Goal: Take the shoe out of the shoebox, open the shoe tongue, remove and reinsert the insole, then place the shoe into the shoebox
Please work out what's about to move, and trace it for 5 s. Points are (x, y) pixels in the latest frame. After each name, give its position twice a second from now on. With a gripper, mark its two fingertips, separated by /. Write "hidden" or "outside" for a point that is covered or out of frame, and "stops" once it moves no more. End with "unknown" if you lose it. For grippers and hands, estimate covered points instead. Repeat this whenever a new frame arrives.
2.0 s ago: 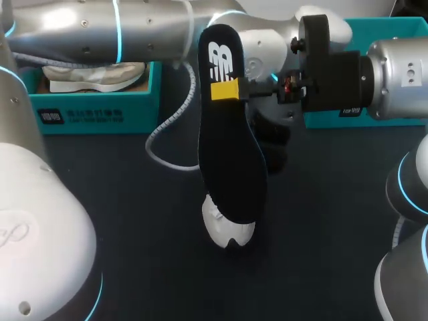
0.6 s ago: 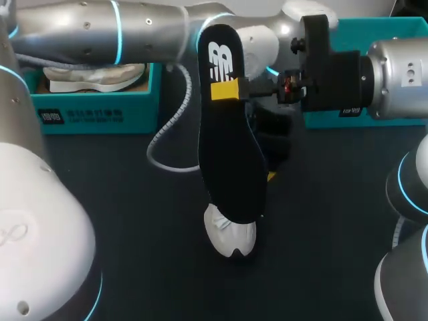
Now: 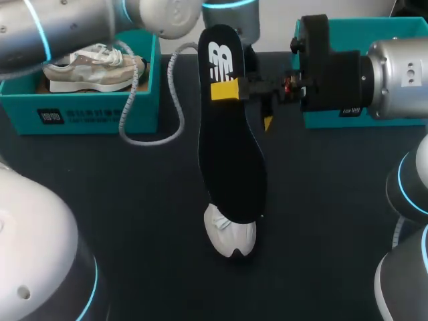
black and blue insole: (229, 130) (253, 112) (265, 104) (260, 112) (253, 119) (238, 119) (222, 119) (210, 118) (200, 116) (191, 113) (183, 112)
robot's left gripper: (262, 130)/(225, 139) (236, 102)/(198, 116) (202, 92)/(166, 113) (181, 90)/(153, 117) (179, 89)/(157, 120) (175, 92)/(165, 124) (181, 98)/(179, 131) (200, 114)/(201, 130) (205, 118)/(206, 128) (202, 120)/(202, 123) (181, 116)/(181, 118)
robot's right gripper: (211, 97)/(211, 97) (234, 68)/(234, 69) (261, 65)/(261, 66) (251, 82)/(251, 83) (253, 80)/(253, 81) (246, 84)/(245, 85) (224, 88)/(224, 89) (201, 87)/(201, 88) (193, 88)/(192, 89) (193, 81)/(192, 89) (213, 76)/(212, 106)

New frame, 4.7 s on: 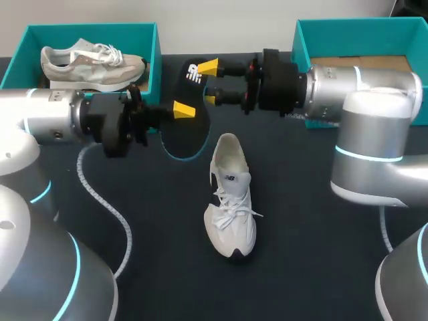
black and blue insole: (187, 112) (179, 112) (171, 112) (166, 112) (165, 108) (165, 104) (164, 99) (163, 95) (163, 90) (162, 86) (161, 81)
robot's left gripper: (195, 118)/(195, 120) (177, 117)/(177, 119) (169, 114)/(170, 116) (173, 114)/(173, 116) (176, 111)/(176, 114) (176, 108)/(176, 111) (177, 107)/(177, 110) (178, 112)/(178, 115) (181, 106)/(180, 108) stops
robot's right gripper: (197, 75)/(196, 93) (227, 83)/(225, 113) (258, 84)/(258, 117) (255, 84)/(258, 117) stops

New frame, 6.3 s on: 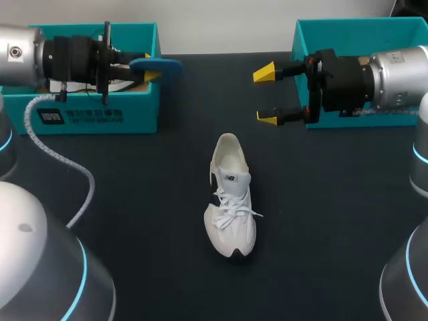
black and blue insole: (160, 70) (158, 74) (163, 87) (164, 77) (166, 81) (167, 82) (169, 88) (173, 100) (178, 111) (181, 113) (185, 115)
robot's left gripper: (164, 72)/(164, 75) (165, 73)/(165, 76) (169, 86)/(169, 89) (170, 81)/(170, 84) (171, 84)/(171, 87) (173, 85)/(173, 87) (177, 87)/(177, 88) (178, 89)/(177, 88) (185, 96)/(184, 94) (191, 96)/(191, 94) (194, 98)/(194, 96)

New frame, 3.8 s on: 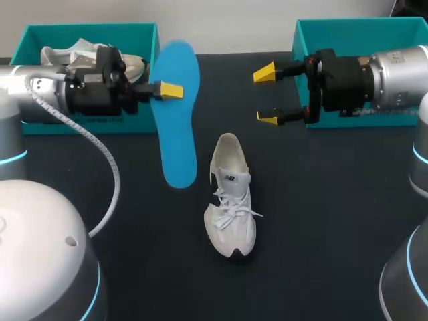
black and blue insole: (177, 110) (180, 112) (183, 114) (187, 116) stops
robot's left gripper: (183, 97)/(182, 96) (186, 94)/(186, 93) (194, 98)/(193, 96) stops
robot's right gripper: (253, 84)/(257, 117) (253, 84)/(257, 117) (253, 84)/(257, 117) (246, 80)/(254, 113) (212, 72)/(237, 103) (208, 72)/(239, 102) (190, 81)/(230, 102) (161, 79)/(209, 90) (155, 87)/(205, 90) stops

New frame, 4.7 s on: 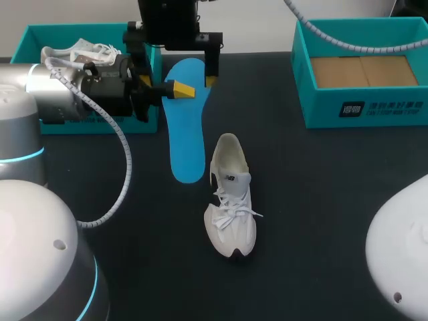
black and blue insole: (187, 116) (187, 116) (187, 116) (187, 116) (187, 116) (187, 116) (187, 116) (187, 116) (187, 116) (185, 104) (181, 89)
robot's left gripper: (194, 98)/(194, 97) (194, 98)/(194, 97) (194, 98)/(194, 96) (194, 98)/(194, 96) (194, 98)/(194, 96) (194, 98)/(194, 96) (194, 98)/(194, 96) (194, 98)/(194, 96) (194, 98)/(194, 96) (191, 90)/(191, 89) (185, 84)/(185, 84)
robot's right gripper: (153, 89)/(203, 89) (153, 88)/(203, 89) (162, 84)/(213, 88) (192, 81)/(239, 90) (212, 89)/(254, 102) (219, 90)/(251, 108) (224, 90)/(243, 114) (230, 90)/(238, 115) stops

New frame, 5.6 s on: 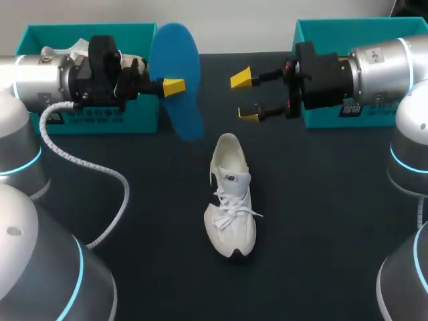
black and blue insole: (178, 79) (175, 77) (174, 84) (175, 86) (175, 84) (179, 87) (191, 91) (202, 93) (203, 93) (203, 94) (207, 95)
robot's left gripper: (185, 85)/(184, 87) (182, 83)/(182, 85) (182, 89)/(182, 92) (181, 90)/(181, 92) (181, 93)/(181, 94) (183, 94)/(184, 96) (199, 101)/(199, 102) (209, 101)/(209, 102) (210, 100)/(210, 101) (209, 100)/(210, 102) (203, 89)/(205, 103)
robot's right gripper: (231, 89)/(238, 115) (231, 89)/(238, 115) (231, 89)/(238, 115) (231, 89)/(238, 115) (230, 89)/(238, 115) (220, 96)/(227, 120) (205, 104)/(211, 124) (199, 110)/(202, 118) (197, 113)/(199, 118) (198, 115)/(198, 117) (200, 115)/(200, 117)

